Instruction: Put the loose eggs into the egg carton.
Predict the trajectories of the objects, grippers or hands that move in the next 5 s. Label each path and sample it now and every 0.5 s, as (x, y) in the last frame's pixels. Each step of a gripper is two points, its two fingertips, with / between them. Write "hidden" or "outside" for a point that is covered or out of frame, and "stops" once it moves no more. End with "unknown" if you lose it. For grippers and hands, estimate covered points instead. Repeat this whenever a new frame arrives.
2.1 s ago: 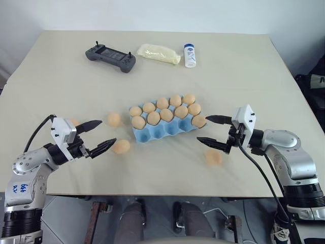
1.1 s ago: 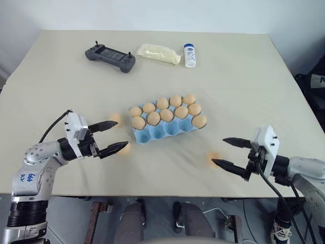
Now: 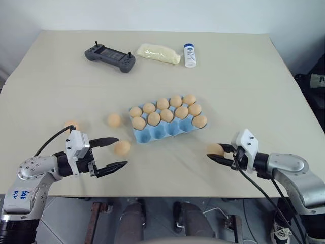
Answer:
brown egg: (215, 151) (192, 121) (185, 122) stops
brown egg: (122, 148) (120, 148) (119, 148) (119, 148) (120, 148) (120, 148) (120, 148) (119, 148) (119, 135) (128, 118) (147, 122)
left gripper: (119, 140)/(128, 162) (116, 134)/(127, 155) (115, 132)/(128, 152) (100, 131)/(117, 147) (73, 144)/(97, 152) (83, 146)/(108, 154) (100, 142)/(122, 150) (110, 143)/(127, 150) (115, 129)/(129, 135) (123, 108)/(138, 118) (143, 106)/(155, 119)
right gripper: (216, 144)/(206, 155) (196, 115)/(184, 126) (187, 113)/(176, 126) (183, 111)/(176, 131) (185, 116)/(184, 139) (183, 121)/(186, 144) (184, 123)/(187, 146) (185, 123)/(187, 146) (187, 123)/(189, 146) (191, 123)/(191, 146) (194, 122)/(192, 145)

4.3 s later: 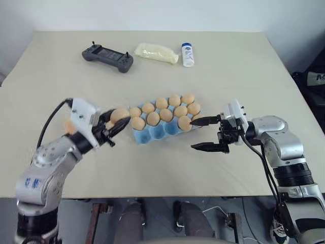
brown egg: (120, 116) (139, 120) (159, 124) (171, 127) (171, 127) (171, 127) stops
brown egg: (71, 127) (71, 128) (70, 129) (70, 129) (71, 129) (70, 129) (67, 130) (67, 130) (75, 125) (119, 104) (154, 121)
left gripper: (116, 109)/(131, 117) (135, 107)/(148, 119) (154, 105)/(166, 120) (150, 102)/(163, 118) (87, 111)/(109, 120) (62, 116)/(86, 120) (46, 120)/(72, 119) (51, 124)/(74, 123) (67, 124)/(82, 124) (115, 100)/(128, 106) (150, 116)/(161, 126)
right gripper: (189, 123)/(190, 146) (192, 123)/(191, 145) (195, 122)/(192, 144) (196, 120)/(193, 142) (192, 118)/(190, 140) (190, 117)/(189, 139) (188, 116)/(187, 138) (189, 119)/(189, 141) (190, 119)/(189, 140) (192, 117)/(191, 139) (193, 119)/(190, 140)

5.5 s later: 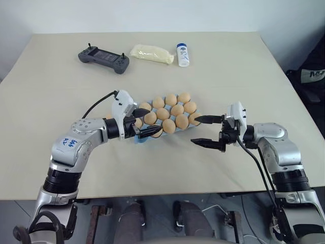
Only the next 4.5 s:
brown egg: (110, 122) (110, 122) (109, 122) (109, 122) (108, 121) (116, 122) (124, 124) (132, 126) (136, 133) (137, 136)
left gripper: (150, 111)/(162, 127) (95, 114)/(115, 121) (89, 114)/(109, 119) (95, 113)/(115, 117) (101, 112)/(119, 117) (111, 114)/(127, 121) (120, 116)/(135, 124) (127, 117)/(141, 126) (122, 105)/(136, 116) (110, 102)/(126, 114)

